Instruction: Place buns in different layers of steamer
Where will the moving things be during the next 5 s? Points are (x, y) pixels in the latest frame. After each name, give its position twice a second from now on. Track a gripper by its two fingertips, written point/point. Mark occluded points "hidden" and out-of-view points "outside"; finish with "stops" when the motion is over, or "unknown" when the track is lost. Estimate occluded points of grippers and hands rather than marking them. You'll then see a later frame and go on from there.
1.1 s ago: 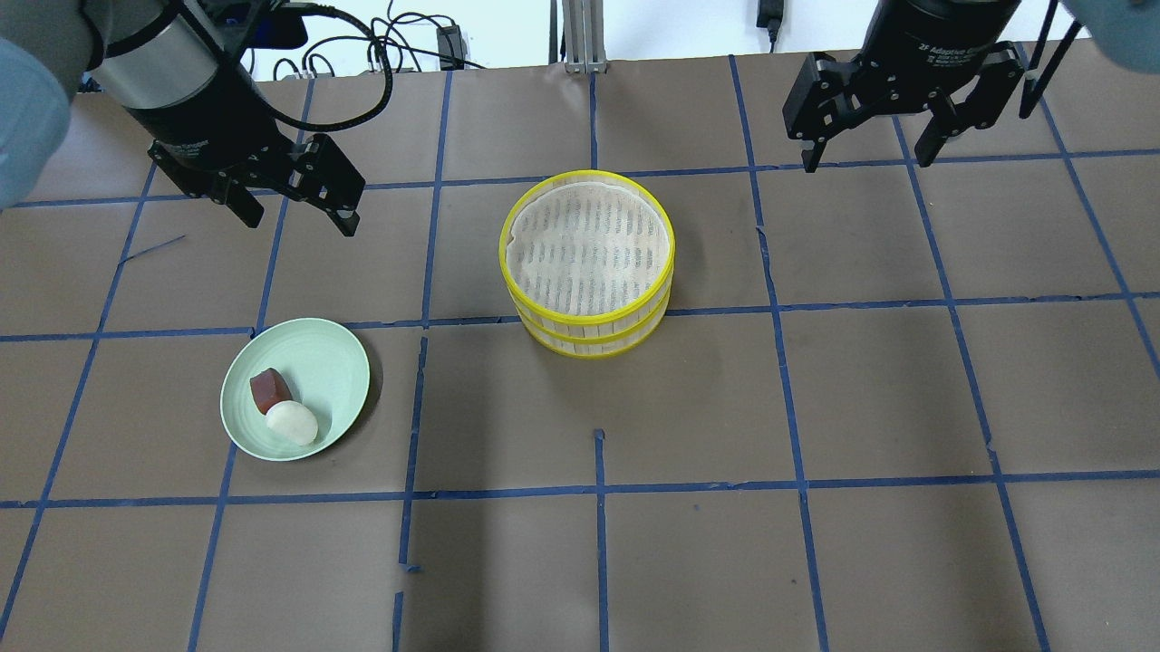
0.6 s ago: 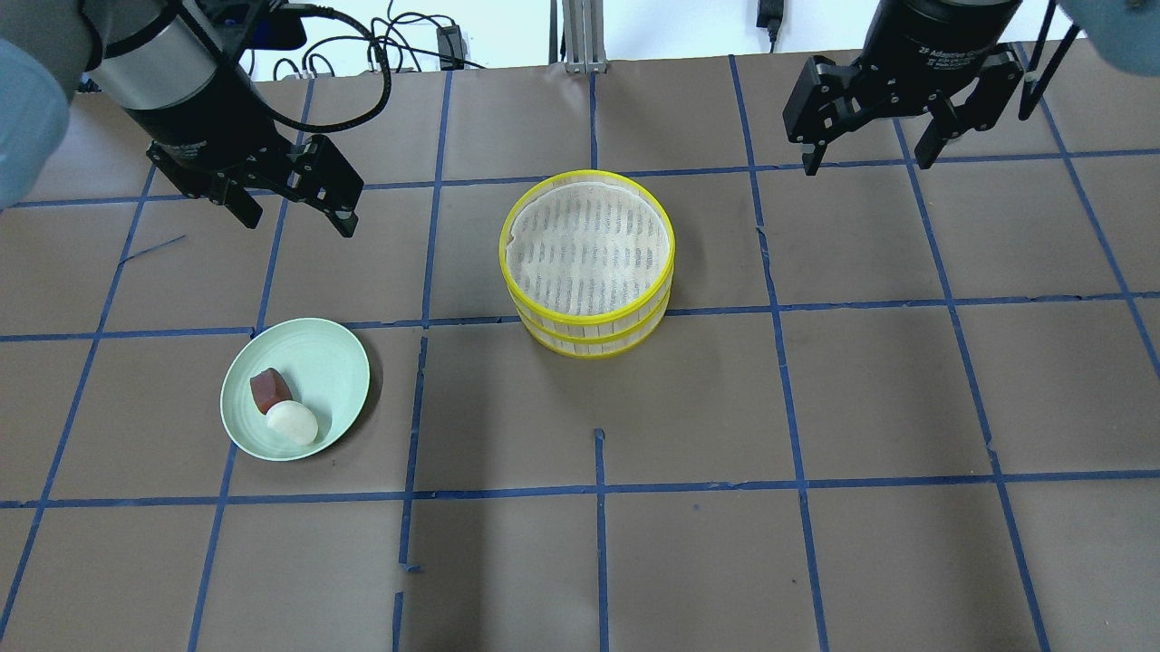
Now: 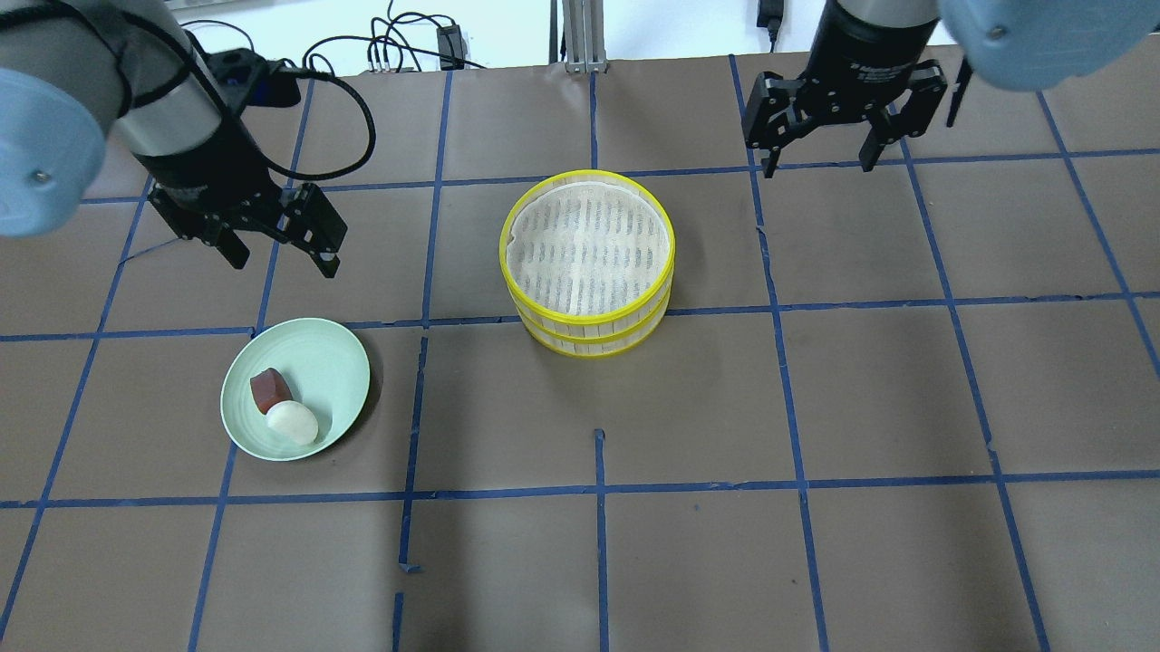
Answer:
yellow-rimmed steamer layer: (587, 255) (587, 255) (587, 255) (591, 249) (677, 232) (819, 216) (933, 230) (936, 230) (913, 224) (831, 211) (700, 220)
white bun: (292, 422) (292, 422) (292, 422) (292, 422) (296, 410) (315, 375) (399, 263) (473, 235) hidden (538, 255) hidden
robot's left gripper: (250, 263)/(332, 270) (259, 349)/(330, 356) (256, 395)/(324, 398) (257, 408)/(322, 409) (266, 425)/(322, 425) (286, 380)/(291, 380) (381, 267)/(384, 267) (509, 235)/(512, 234) (538, 248)/(559, 246) (422, 238)/(488, 247) (249, 327)/(316, 338)
robot's right gripper: (765, 171)/(854, 166) (653, 210)/(725, 205) (646, 237)/(704, 234) (670, 241)/(677, 241) (722, 219)/(729, 218) (916, 190)/(922, 188) (1015, 199)/(1021, 197) (1016, 200)/(1022, 198) (1010, 195)/(1016, 194) (919, 184)/(926, 183) (752, 194)/(759, 194)

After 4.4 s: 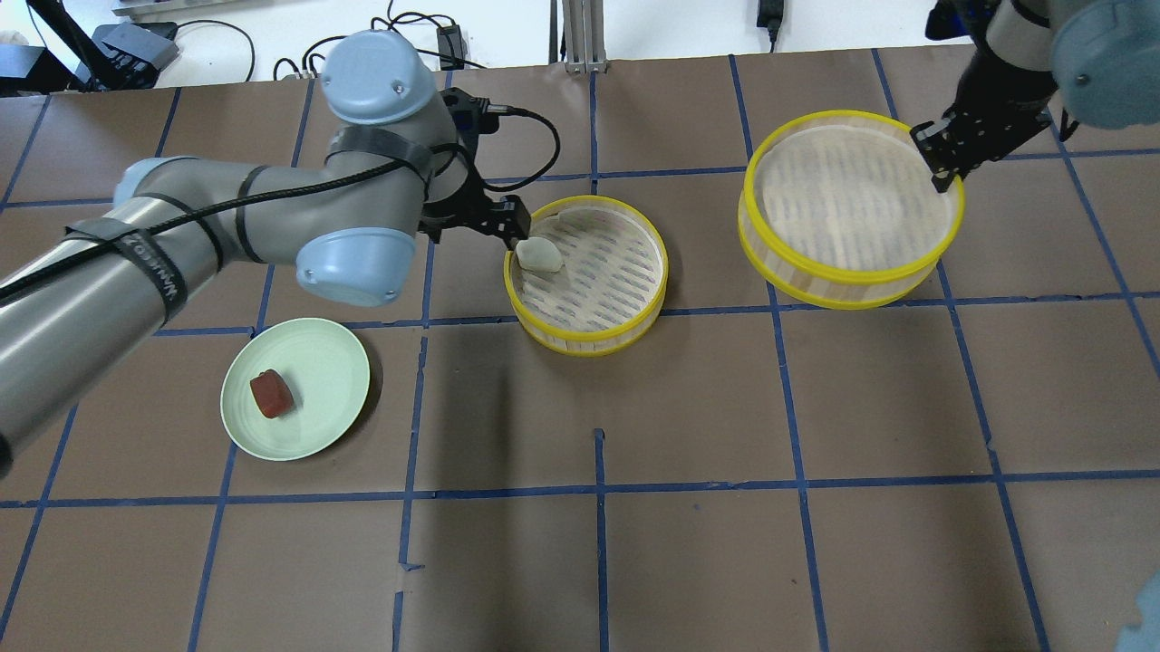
yellow-rimmed steamer layer: (850, 210) (719, 219) (587, 228) (580, 242) (578, 248) stops
reddish-brown bun: (272, 391) (272, 391) (272, 391) (269, 389) (248, 377) (304, 294) (380, 228) (503, 206) (566, 216) (538, 229) (526, 225)
robot's left gripper: (449, 238)/(512, 242) (266, 308)/(334, 322) (230, 391)/(294, 394) (245, 397)/(304, 400) (258, 383)/(269, 384) (278, 292)/(288, 294) (383, 221)/(393, 221) (513, 202)/(520, 200) (574, 210)/(592, 204) (517, 201)/(581, 192) (382, 204)/(453, 210)
robot's right gripper: (941, 186)/(948, 184) (774, 190)/(781, 189) (675, 225)/(682, 225) (664, 238)/(670, 238) (663, 245)/(669, 245) (664, 250)/(670, 251) (658, 244)/(689, 245) (734, 184)/(817, 179) (778, 169)/(873, 166) (789, 165)/(887, 161) (795, 159)/(893, 155)

